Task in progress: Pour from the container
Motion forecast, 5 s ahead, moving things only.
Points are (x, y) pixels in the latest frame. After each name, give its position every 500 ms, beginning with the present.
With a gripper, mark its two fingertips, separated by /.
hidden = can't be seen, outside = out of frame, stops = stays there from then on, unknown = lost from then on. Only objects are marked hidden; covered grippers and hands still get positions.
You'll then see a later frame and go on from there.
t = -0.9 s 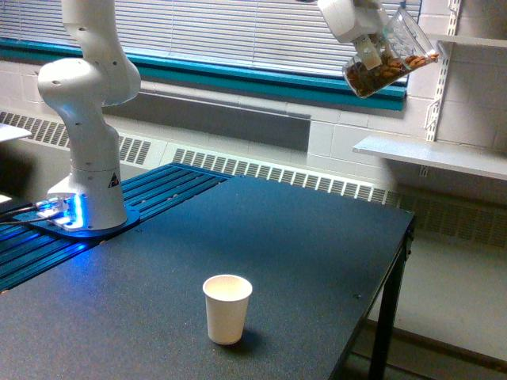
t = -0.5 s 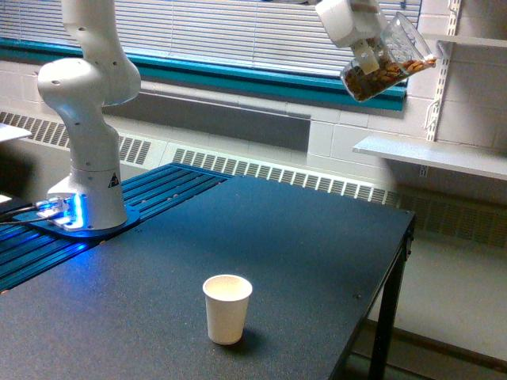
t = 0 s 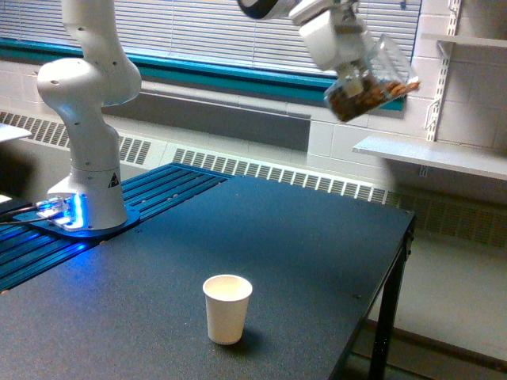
clear plastic container: (371, 79) (317, 120) (266, 157) (229, 183) (197, 205) (190, 216) (189, 225) (189, 231) (188, 234) stops
brown almonds: (363, 96) (310, 139) (261, 172) (225, 197) (195, 217) (188, 226) (186, 234) (186, 239) (185, 241) stops
gripper: (363, 90)/(364, 90) (310, 131)/(312, 130) (261, 163)/(263, 162) (224, 190)/(227, 189) (193, 210)/(196, 209) (182, 220)/(186, 219) (183, 226)/(186, 225) (182, 232)/(185, 231) stops

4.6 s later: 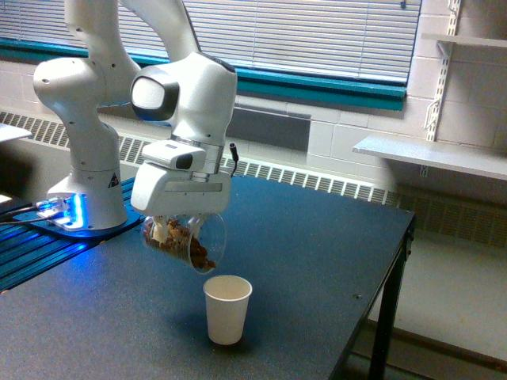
clear plastic container: (185, 237) (187, 237) (189, 237) (193, 237) (190, 238) (187, 234) (190, 227) (194, 220) (195, 214) (193, 211) (191, 208)
brown almonds: (181, 243) (182, 242) (183, 241) (196, 252) (199, 260) (201, 265) (207, 274) (213, 283) (219, 295) (226, 309) (228, 312)
gripper: (179, 236)/(182, 235) (183, 235)/(186, 235) (182, 233)/(185, 233) (186, 234)/(189, 234) (186, 233)/(188, 233) (182, 231)/(185, 232) (184, 226)/(187, 226) (188, 218)/(191, 219) (189, 211)/(191, 211) (188, 206)/(190, 207) (185, 203)/(187, 204)

